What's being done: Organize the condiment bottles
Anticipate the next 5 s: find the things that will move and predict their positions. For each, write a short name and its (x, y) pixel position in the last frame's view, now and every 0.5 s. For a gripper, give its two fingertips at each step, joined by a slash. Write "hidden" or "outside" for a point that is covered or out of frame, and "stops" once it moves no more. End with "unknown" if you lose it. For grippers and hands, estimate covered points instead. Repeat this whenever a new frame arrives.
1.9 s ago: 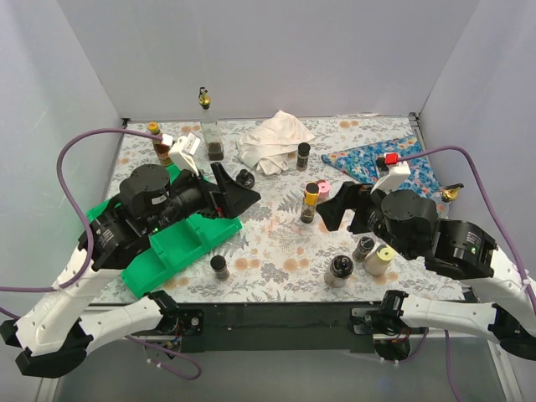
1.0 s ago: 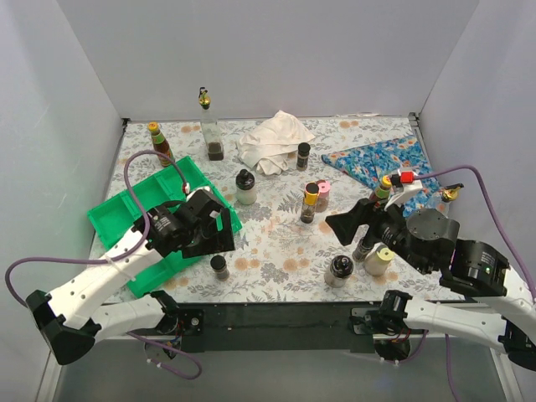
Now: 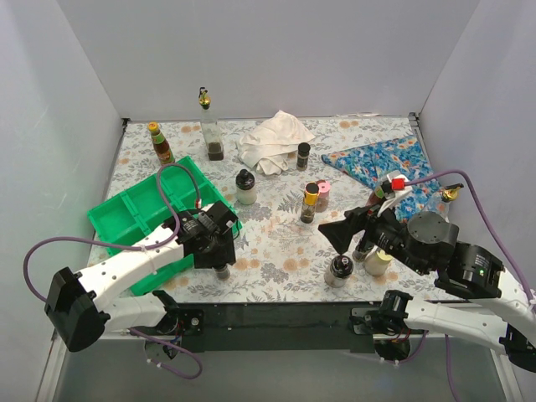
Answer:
small black-capped spice jar: (219, 267) (230, 234) (188, 178) (179, 166) (183, 168) (184, 168) (184, 167) hidden (184, 167) stops
robot's left gripper: (212, 266)/(231, 263) (222, 242)/(235, 240) (181, 173)/(194, 167) (173, 163)/(184, 158) (181, 172)/(191, 167) (173, 175)/(197, 167) (164, 155)/(194, 143) (193, 183)/(221, 177) (285, 228)/(313, 240) (326, 258)/(351, 281) (326, 261)/(350, 283)
robot's right gripper: (320, 225)/(344, 212) (323, 225)/(346, 212) (332, 224)/(355, 212) (337, 224)/(359, 212) (339, 222)/(362, 210) (343, 220)/(366, 209) (346, 222)/(368, 215) (334, 234)/(358, 230) (350, 215)/(372, 213) (366, 207)/(385, 205) (369, 208)/(387, 206)

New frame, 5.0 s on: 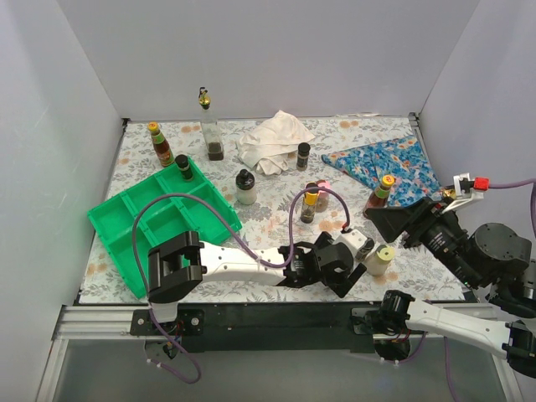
wide shaker jar with black lid: hidden hidden hidden (203, 193) (205, 192) (209, 190) (209, 188) (207, 199) (209, 204) stops
robot's left gripper: (326, 261)/(350, 283) (335, 260)/(349, 274) (298, 247)/(319, 257) (206, 193)/(228, 187) (189, 187)/(209, 181) (194, 186)/(213, 180) (194, 184)/(214, 178) (192, 196)/(212, 191) (195, 199)/(216, 194) (189, 178)/(220, 172) (197, 137)/(227, 129)
robot's right gripper: (368, 208)/(386, 207) (366, 209)/(384, 208) (365, 213)/(383, 211) (362, 214)/(379, 213) (358, 215)/(376, 213) (360, 216)/(378, 214) (363, 216)/(382, 214) (359, 217)/(378, 214) (359, 216)/(379, 213) (362, 216)/(380, 213) (341, 222)/(364, 216)

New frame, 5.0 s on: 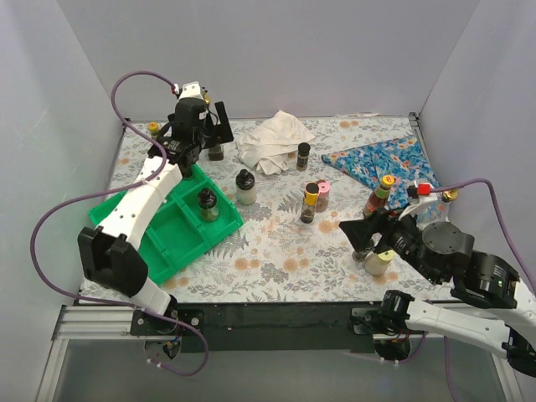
robot's left gripper: (197, 137)/(227, 129) (195, 136)/(223, 131) (199, 124)/(226, 122) (201, 120)/(224, 119) (204, 119)/(221, 119) (183, 110)/(201, 107) (90, 129)/(108, 117) (62, 182)/(74, 165) (71, 193)/(80, 176) (78, 201)/(86, 184) (75, 203)/(87, 179)
robot's right gripper: (341, 222)/(364, 216) (330, 225)/(354, 216) (323, 225)/(347, 216) (325, 225)/(350, 216) (325, 225)/(350, 216) (326, 225)/(350, 216) (332, 228)/(355, 220) (332, 231)/(354, 223) (328, 231)/(350, 223) (326, 230)/(349, 222) (329, 227)/(352, 219)

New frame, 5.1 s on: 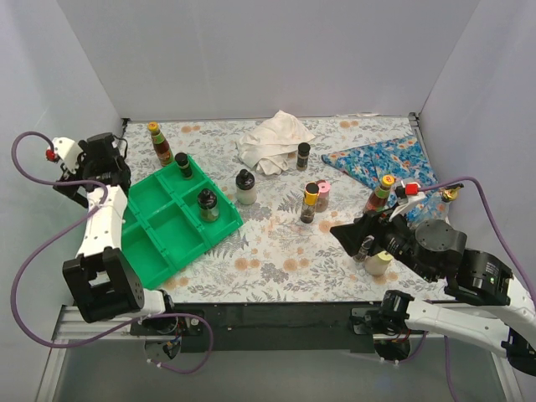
tall glass bottle with gold spout: (430, 217) (430, 217) (430, 217) (430, 217) (430, 217) (430, 217) (430, 217) (430, 217) (430, 214) (437, 195) (446, 170)
robot's left gripper: (69, 197)/(85, 168) (65, 146)/(90, 116) (205, 148)/(235, 140) (247, 182)/(275, 185) (233, 188)/(260, 191) (232, 197)/(257, 199) (233, 192)/(259, 194) (234, 190)/(259, 192) (232, 189)/(258, 192) (232, 189)/(257, 192) (228, 183)/(254, 187)
robot's right gripper: (332, 227)/(354, 219) (333, 227)/(354, 220) (338, 227)/(360, 222) (358, 176)/(388, 180) (432, 166)/(461, 180) (429, 182)/(458, 193) (432, 184)/(456, 194) (438, 185)/(458, 193) (440, 182)/(459, 189) (445, 182)/(458, 187) (462, 151)/(478, 155)

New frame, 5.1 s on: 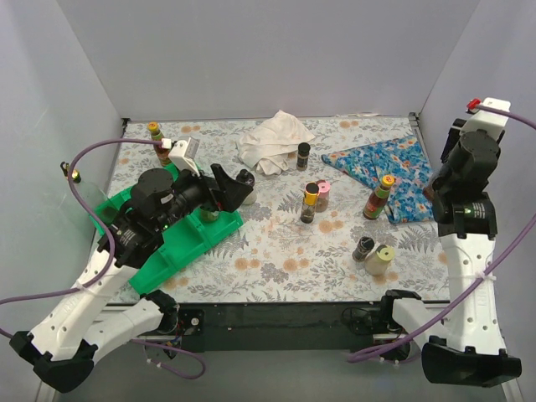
tall glass bottle with gold spout: (448, 164) (413, 139) (365, 164) (319, 195) (272, 230) (274, 236) stops
robot's left gripper: (226, 182)/(252, 186) (222, 180)/(249, 183) (216, 178)/(243, 180) (209, 179)/(237, 182) (204, 183)/(231, 184) (202, 186)/(230, 187) (219, 195)/(245, 200) (237, 208)/(259, 218) (261, 216)/(281, 234) (270, 213)/(290, 230) (277, 212)/(284, 218)
robot's right gripper: (467, 139)/(484, 143) (428, 96)/(445, 95) (371, 119)/(385, 112) (320, 160)/(328, 151) (269, 208)/(276, 197) (268, 224)/(275, 212) (271, 217)/(283, 198) (308, 211)/(323, 193) (323, 205)/(340, 189) (329, 203)/(347, 188) (331, 205)/(349, 191)

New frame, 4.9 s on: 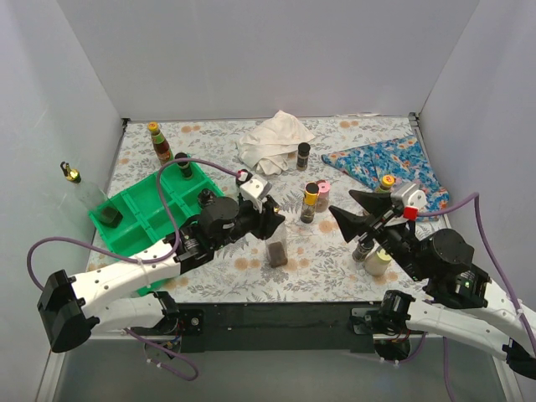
tall glass bottle with gold spout: (276, 238) (268, 223) (249, 202) hidden hidden hidden hidden hidden hidden hidden (111, 207)
robot's left gripper: (277, 211)/(285, 218) (267, 196)/(276, 201) (215, 149)/(228, 149) (137, 118)/(149, 113) (72, 169)/(80, 160) (72, 180)/(79, 171) (89, 197)/(95, 189) (85, 202)/(99, 182) (73, 181)/(98, 152) (120, 147)/(150, 130) (189, 182)/(220, 176)
robot's right gripper: (330, 205)/(349, 190) (333, 206)/(351, 191) (339, 208)/(358, 194) (340, 209)/(358, 195) (343, 210)/(361, 195) (343, 210)/(361, 195) (340, 211)/(358, 196) (342, 212)/(359, 197) (342, 214)/(359, 200) (347, 213)/(366, 204) (351, 215)/(370, 207)

